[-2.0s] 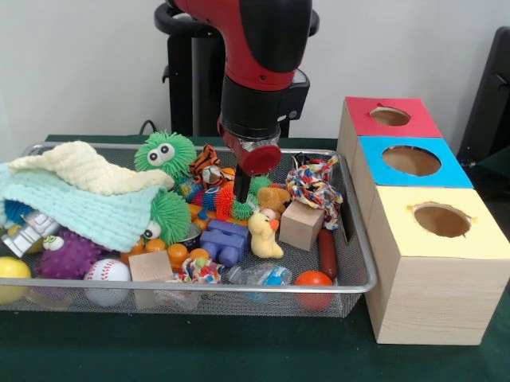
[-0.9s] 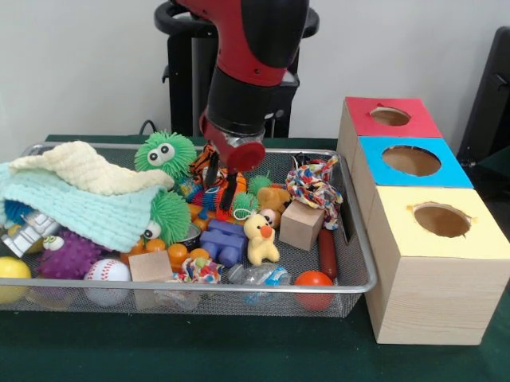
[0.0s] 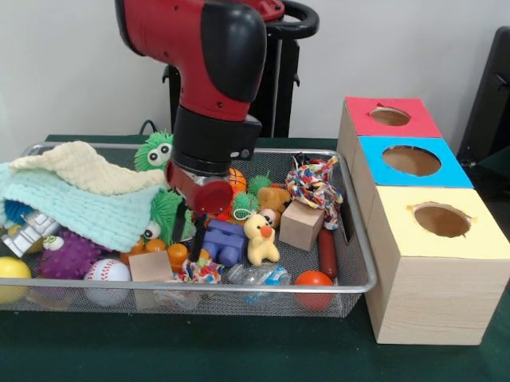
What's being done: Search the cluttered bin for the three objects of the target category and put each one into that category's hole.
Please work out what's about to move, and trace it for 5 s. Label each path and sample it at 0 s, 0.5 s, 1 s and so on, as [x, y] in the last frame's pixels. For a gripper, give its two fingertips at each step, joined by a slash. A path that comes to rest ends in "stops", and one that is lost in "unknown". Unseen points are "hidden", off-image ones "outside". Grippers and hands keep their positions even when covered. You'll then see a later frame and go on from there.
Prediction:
yellow plush duck: [261, 239] [262, 238] [270, 236] [284, 237] [282, 238] stops
clear plastic bottle: [261, 280] [261, 280] [261, 280] [261, 281] [260, 282] [257, 282] [256, 282] [251, 279] stops
gripper: [188, 254]/[174, 239] [235, 255]/[220, 241] [264, 249]/[247, 235] [278, 256]/[265, 240] [265, 256]/[254, 240] [261, 259]/[250, 242] [258, 261]/[247, 244] [256, 266]/[245, 249] [257, 265]/[244, 248] [258, 262]/[243, 246] [254, 262]/[237, 246]

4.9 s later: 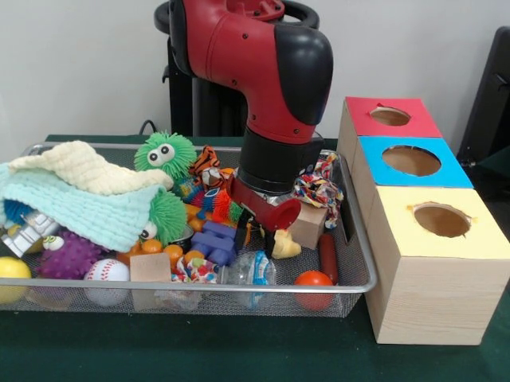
clear plastic bottle: [249, 278] [246, 277] [249, 277] [255, 280] [262, 283] [262, 283] [262, 283] [265, 283] [269, 282] stops
gripper: [253, 262]/[235, 247] [254, 256]/[234, 242] [256, 250]/[234, 236] [272, 252]/[248, 241] [288, 269]/[262, 260] [288, 271]/[262, 262] [289, 271]/[263, 262] [307, 274]/[280, 265] [306, 273]/[280, 264] [306, 275]/[280, 266] [310, 271]/[283, 261]

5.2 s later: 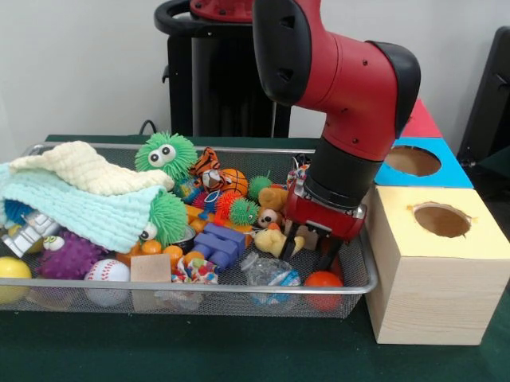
gripper: [311, 269]/[284, 260] [331, 262]/[302, 253] [342, 253]/[312, 244] [358, 255]/[327, 248] [352, 257]/[320, 250] [329, 240]/[296, 232] [323, 221]/[288, 213] [302, 225]/[266, 216] [246, 259]/[213, 251] [239, 278]/[208, 273] [280, 285]/[249, 284]

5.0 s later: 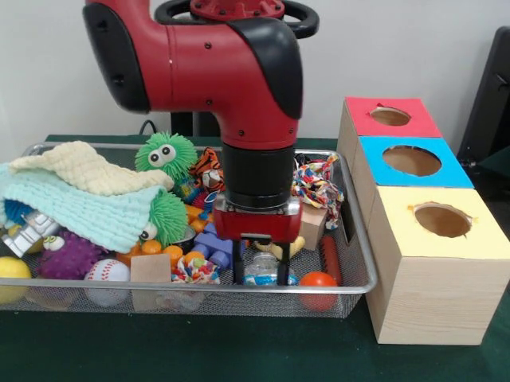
yellow plush duck: [278, 242] [278, 242] [278, 242] [278, 242] [278, 242] [278, 242] [278, 242] [278, 242] [278, 242] [281, 245] [288, 252]
gripper: [273, 285]/[242, 283] [307, 286]/[274, 286] [325, 282]/[293, 283] [331, 265]/[299, 267] [327, 245]/[297, 246] [319, 225]/[291, 226] [305, 219]/[277, 220] [284, 229]/[256, 229] [278, 232]/[250, 231] [283, 243]/[255, 243] [296, 263]/[268, 264]

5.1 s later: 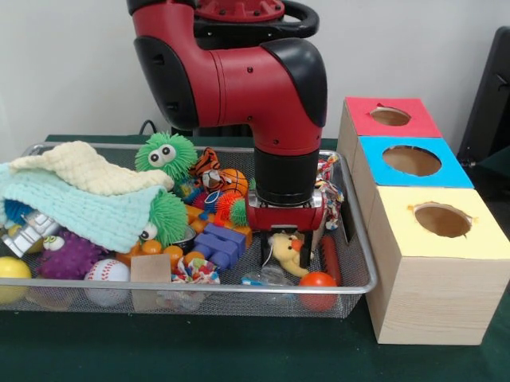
yellow plush duck: [290, 254] [290, 254] [289, 254] [290, 255] [289, 255] [267, 231] [254, 206] [252, 196] [234, 172] [199, 131] [193, 175]
clear plastic bottle: [268, 286] [266, 286] [267, 286] [268, 288] [264, 288] [252, 284] stops
gripper: [296, 265]/[269, 265] [296, 266]/[269, 266] [295, 266]/[267, 266] [284, 266]/[277, 266] [282, 266]/[278, 266] [260, 243]/[255, 243] [247, 217]/[242, 216] [249, 212]/[244, 212] [226, 184]/[221, 184] [189, 139]/[183, 138] [190, 133]/[160, 126]

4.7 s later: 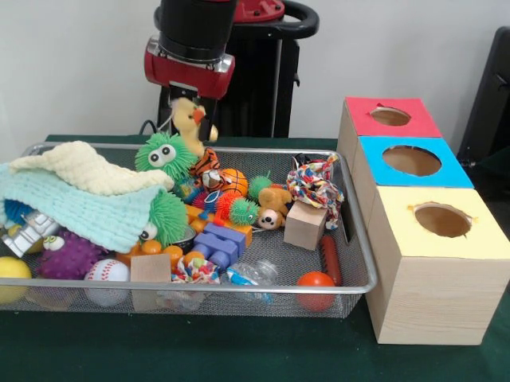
yellow plush duck: [192, 127] [194, 207] stops
gripper: [192, 136]/[167, 130] [189, 132]/[159, 124] [191, 139]/[161, 132] [219, 182]/[188, 180] [256, 198]/[225, 200] [296, 195]/[267, 196] [319, 204]/[292, 202] [302, 224]/[276, 218] [263, 220]/[239, 210] [249, 212]/[225, 202] [219, 217]/[197, 206]

